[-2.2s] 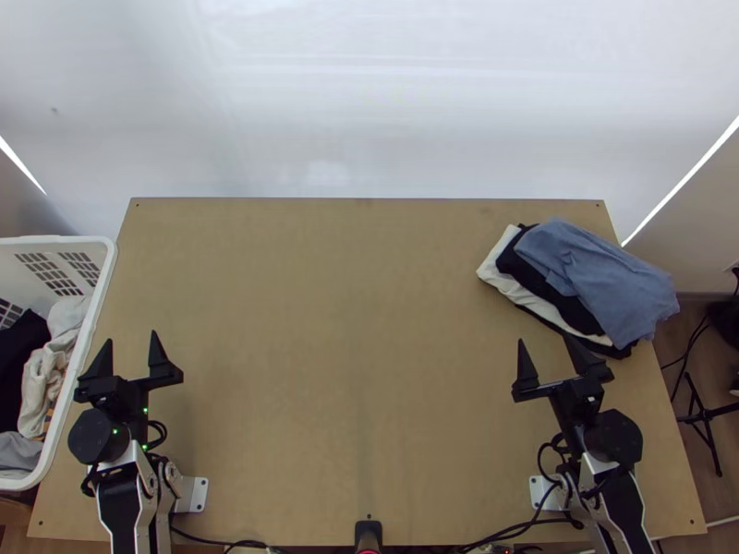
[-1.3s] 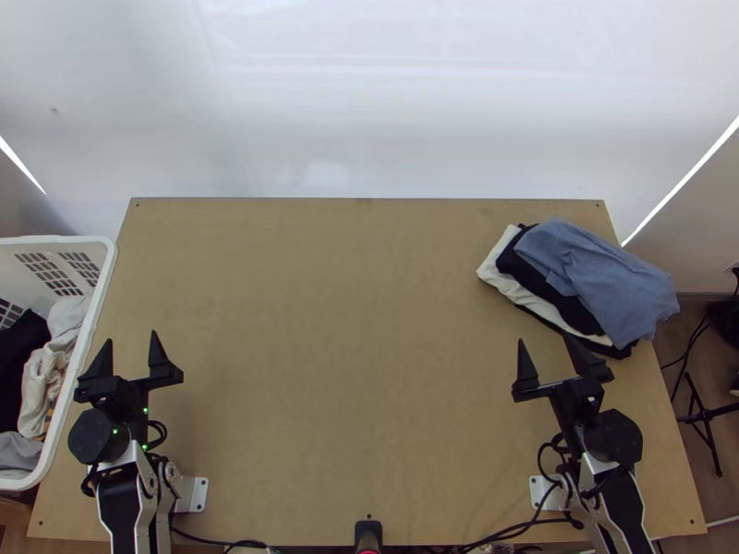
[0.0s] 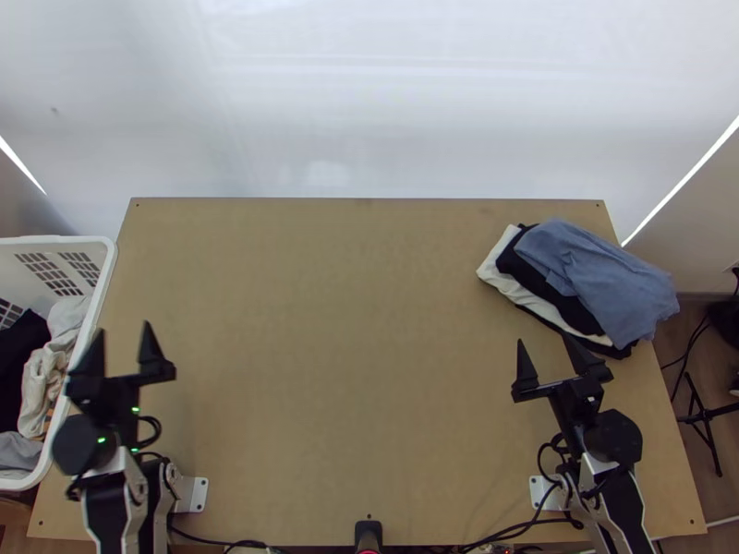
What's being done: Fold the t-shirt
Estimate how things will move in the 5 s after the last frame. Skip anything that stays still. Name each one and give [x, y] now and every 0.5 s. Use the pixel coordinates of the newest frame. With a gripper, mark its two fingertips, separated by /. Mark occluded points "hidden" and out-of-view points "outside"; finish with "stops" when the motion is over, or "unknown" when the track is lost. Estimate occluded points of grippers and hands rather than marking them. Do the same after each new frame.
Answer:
white t-shirt with orange print: [42, 389] [42, 389] [42, 389] [42, 389] [42, 389] [42, 389] [42, 389] [38, 379] [33, 354] [34, 323] [42, 297]
robot's left gripper: [107, 327]/[153, 320] outside outside outside outside/[21, 345] [2, 371]/[39, 349] [23, 363]/[58, 343] [33, 352]/[34, 352] outside outside outside

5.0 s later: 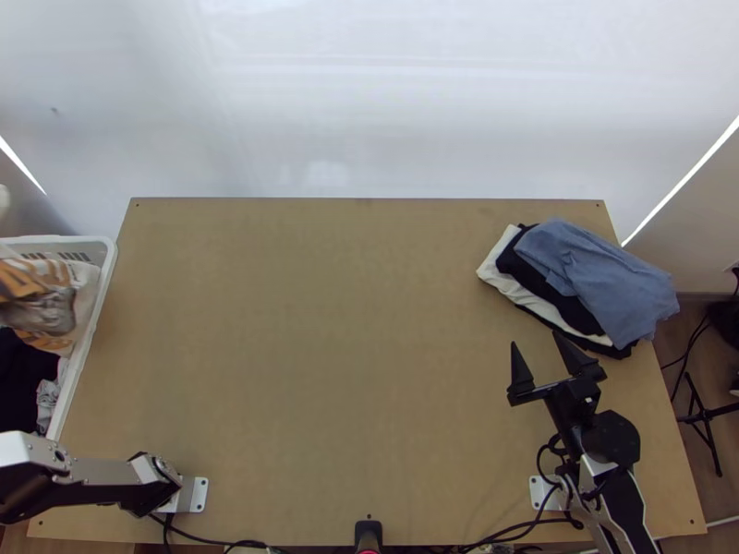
white t-shirt with orange print: [42, 297] [103, 291] [191, 300] [244, 301] [275, 305] [293, 308] stops
robot's left gripper: outside [134, 181]/[134, 181] [325, 253]/[325, 253] [414, 293]/[414, 293] [437, 275]/[476, 300] [294, 183]/[340, 190] [139, 206]/[188, 201] [88, 252]/[138, 242] [72, 269]/[123, 256] [68, 279]/[118, 266] [65, 283]/[115, 268]
robot's right gripper: [508, 343]/[552, 331] [508, 343]/[552, 331] [511, 342]/[556, 331] [531, 335]/[578, 330] [535, 334]/[582, 331] [560, 322]/[611, 323] [549, 265]/[602, 260] [465, 259]/[510, 238] [369, 293]/[403, 279] [326, 294]/[359, 293] [312, 285]/[337, 291]

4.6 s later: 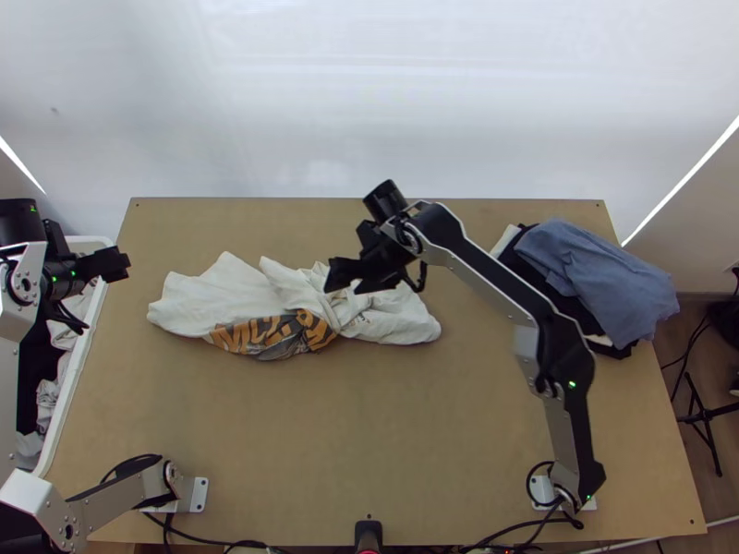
robot's left gripper: [67, 280]/[117, 266] [64, 283]/[114, 268] [65, 283]/[114, 268] [68, 281]/[117, 266] [66, 280]/[114, 266] [76, 287]/[124, 275] [159, 292]/[198, 290] [199, 272]/[231, 272] [173, 268]/[207, 266] [163, 272]/[196, 269] [166, 279]/[193, 277]
robot's right gripper: [320, 291]/[354, 293] [312, 287]/[337, 293] [317, 294]/[341, 300] [324, 295]/[344, 301] [325, 295]/[336, 298] [339, 276]/[340, 276] [372, 268]/[373, 268] stops

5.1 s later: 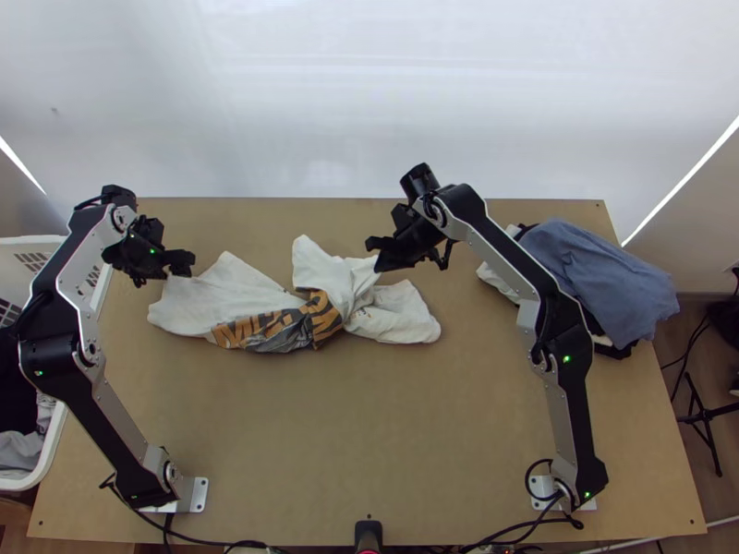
white t-shirt with orange print: [297, 302] [297, 302] [295, 277] [305, 257] [336, 259] [364, 277] stops
robot's left gripper: [166, 279]/[192, 277] [173, 276]/[181, 275] [169, 264]/[169, 264] [107, 198]/[107, 198] [85, 201]/[85, 201] [116, 237]/[147, 221] [206, 245]/[245, 260] [269, 322]/[289, 355] [282, 338]/[294, 364] [290, 340]/[300, 360] [299, 324]/[299, 324]
robot's right gripper: [374, 270]/[375, 271] [373, 270]/[374, 270] [380, 257]/[381, 258] [453, 207]/[454, 207] [507, 203]/[508, 204] [504, 214]/[505, 214] [495, 221]/[496, 221] [493, 222]/[494, 222] stops

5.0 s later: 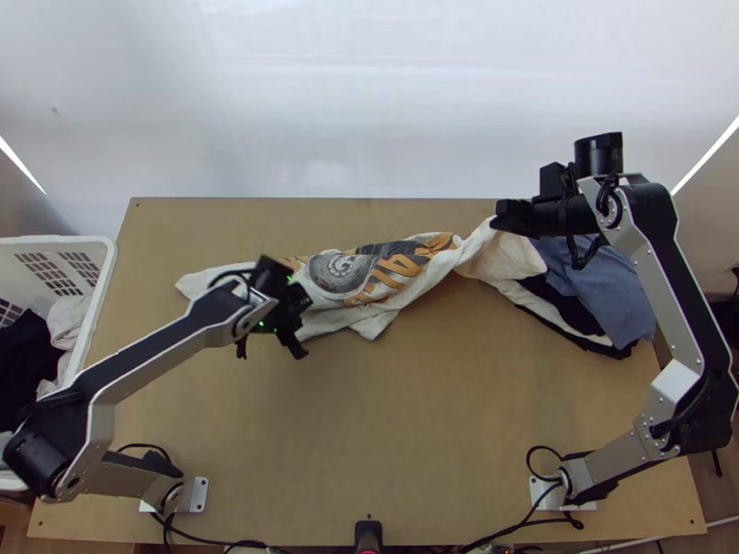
robot's left gripper: [299, 324]/[299, 324] [288, 329]/[302, 354] [295, 334]/[304, 351] [304, 320]/[304, 320] [298, 317]/[298, 317] [289, 268]/[289, 268] [261, 231]/[287, 231] [242, 233]/[271, 252] [255, 265]/[276, 299] [277, 273]/[291, 304] [282, 268]/[292, 291]
robot's right gripper: [488, 224]/[489, 224] [489, 222]/[490, 223] [491, 224]/[492, 224] [492, 227]/[493, 227] [493, 224]/[494, 225] [495, 229]/[496, 230] [488, 238]/[489, 238] [487, 245]/[488, 245] [489, 246]/[490, 246] [490, 248]/[491, 248] [495, 250]/[496, 250]

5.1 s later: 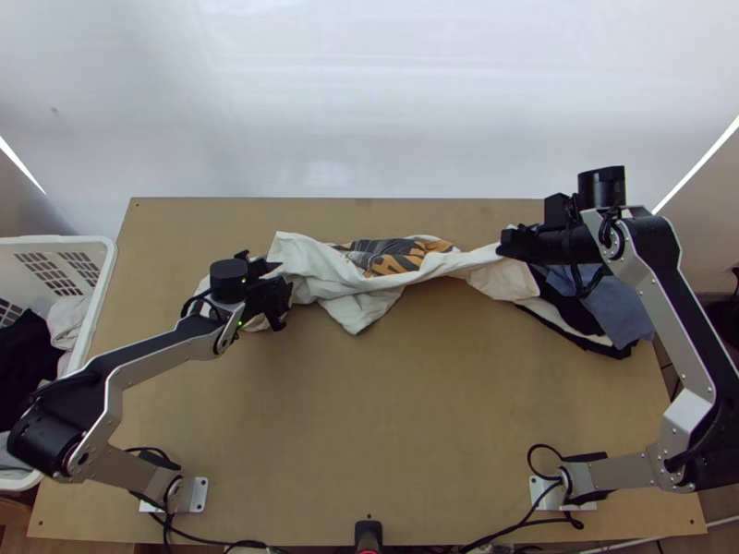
white t-shirt with orange print: [352, 279] [352, 279] [352, 279] [353, 281] [351, 280] [350, 271] [351, 232] [352, 194] [352, 224] [333, 339] [319, 374]
robot's left gripper: [282, 264]/[292, 286] [286, 263]/[289, 269] [274, 257]/[274, 257] [273, 287]/[273, 287] [279, 256]/[279, 256] [242, 245]/[242, 245] [232, 221]/[232, 221] [114, 134]/[114, 134] outside outside [146, 283]/[146, 283]
robot's right gripper: [495, 250]/[496, 250] [495, 250]/[496, 251] [495, 249]/[495, 249] [492, 251]/[492, 252] [493, 253]/[493, 253] [492, 254]/[493, 254] [504, 224]/[505, 224] [579, 94]/[580, 94] outside [695, 253]/[696, 253] [464, 275]/[465, 275]

